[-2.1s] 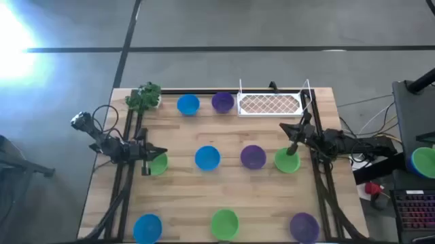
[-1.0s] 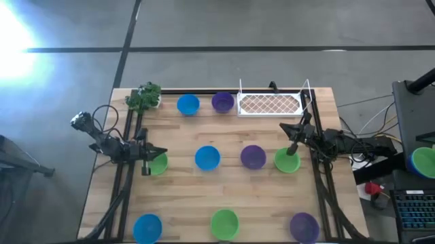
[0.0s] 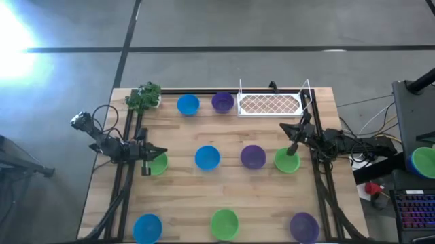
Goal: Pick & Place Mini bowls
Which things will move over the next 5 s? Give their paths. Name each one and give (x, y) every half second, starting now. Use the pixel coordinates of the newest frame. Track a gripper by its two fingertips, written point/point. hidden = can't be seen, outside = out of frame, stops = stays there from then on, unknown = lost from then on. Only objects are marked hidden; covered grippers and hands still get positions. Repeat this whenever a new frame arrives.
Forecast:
robot's left gripper: (168, 151)/(168, 151) (168, 151)/(168, 151) (168, 151)/(168, 151) (168, 151)/(168, 151) (167, 151)/(167, 151) (165, 141)/(165, 141) (162, 130)/(162, 130) (164, 124)/(164, 124) (180, 120)/(180, 120) (186, 108)/(186, 108) (191, 103)/(194, 105)

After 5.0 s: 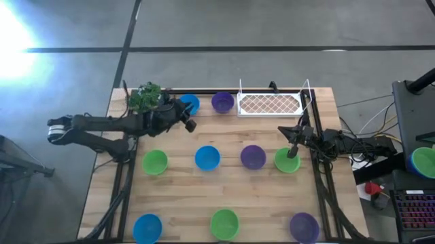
blue mini bowl: (188, 104) (188, 104) hidden hidden (188, 104) (188, 104) (189, 104) (191, 100) (199, 100) (209, 99) (208, 99)
robot's left gripper: (191, 103)/(194, 105) (193, 105)/(196, 107) (199, 108)/(202, 110) (196, 109)/(199, 110) (195, 108)/(197, 109) (196, 112)/(198, 114) (196, 113)/(196, 113) (200, 108)/(200, 108) (207, 111)/(207, 111) stops
robot's right gripper: (278, 128)/(278, 128) (278, 128)/(278, 128) (278, 128)/(278, 128) (278, 128)/(278, 128) (278, 128)/(278, 128) (278, 128)/(278, 128) (278, 128)/(278, 128) (279, 127)/(279, 127) (284, 120)/(284, 120) (279, 115)/(279, 115) (263, 104)/(263, 104)

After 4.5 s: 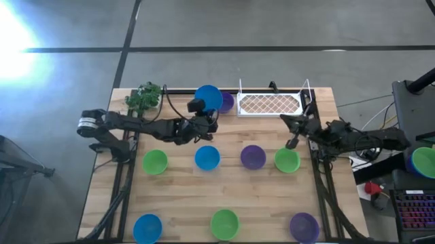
blue mini bowl: (209, 99) (208, 99) (208, 99) (208, 100) (209, 102) (210, 103) (211, 104) (214, 102) (223, 97) (239, 87) (264, 89)
robot's right gripper: (279, 115)/(279, 115) (263, 104)/(263, 104) (246, 103)/(246, 102) (227, 104)/(230, 99) (219, 100)/(222, 95) (221, 98)/(223, 94) (223, 96)/(223, 96) (223, 95)/(223, 95) (231, 85)/(231, 85) (250, 77)/(250, 77) (274, 81)/(274, 81)

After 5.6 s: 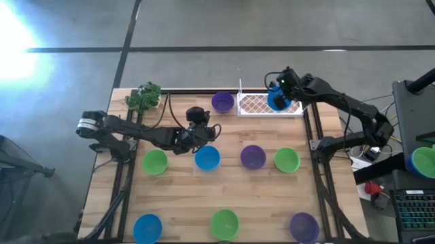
blue mini bowl: (279, 99) (285, 101) (286, 101) (286, 102) (287, 103) (287, 103) (288, 103) (291, 104) (293, 104) stops

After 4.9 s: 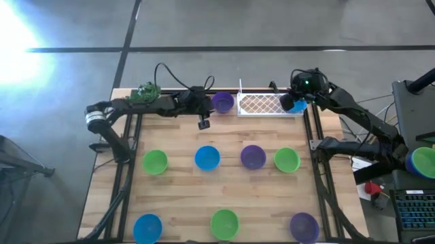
purple mini bowl: (223, 102) (223, 102) (223, 102) (222, 101) (222, 101) (223, 101) (222, 101) (219, 100) (215, 99) (216, 97) (220, 98)
robot's right gripper: (287, 90)/(290, 88) (287, 90)/(289, 88) (287, 90)/(289, 88) (287, 90)/(289, 88) (287, 90)/(289, 88) (287, 90)/(289, 88) (287, 90)/(289, 88) (287, 90)/(289, 88) (287, 90)/(289, 88) (277, 98)/(278, 96) (264, 107)/(265, 105)

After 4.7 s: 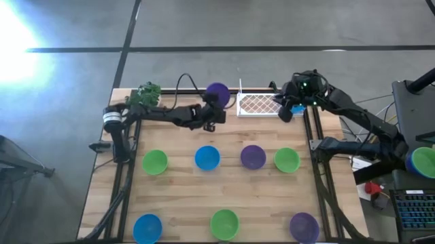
purple mini bowl: (217, 95) (222, 100) (225, 102) (225, 101) (224, 101) (224, 99) (223, 97) (223, 95) (225, 98) stops
robot's left gripper: (217, 106)/(217, 106) (221, 110)/(221, 110) (225, 112)/(225, 112) (224, 111)/(224, 111) (223, 111)/(223, 111) (223, 110)/(223, 110) (221, 108)/(221, 108) (222, 105)/(222, 105) (224, 110)/(224, 110) stops
robot's right gripper: (272, 101)/(273, 99) (261, 106)/(262, 104) (252, 106)/(252, 101) (242, 103)/(242, 99) (236, 101)/(237, 97) (236, 97)/(238, 93) (237, 97)/(239, 93) (237, 91)/(240, 88) (237, 90)/(240, 87) (236, 93)/(238, 90) (235, 95)/(239, 90)

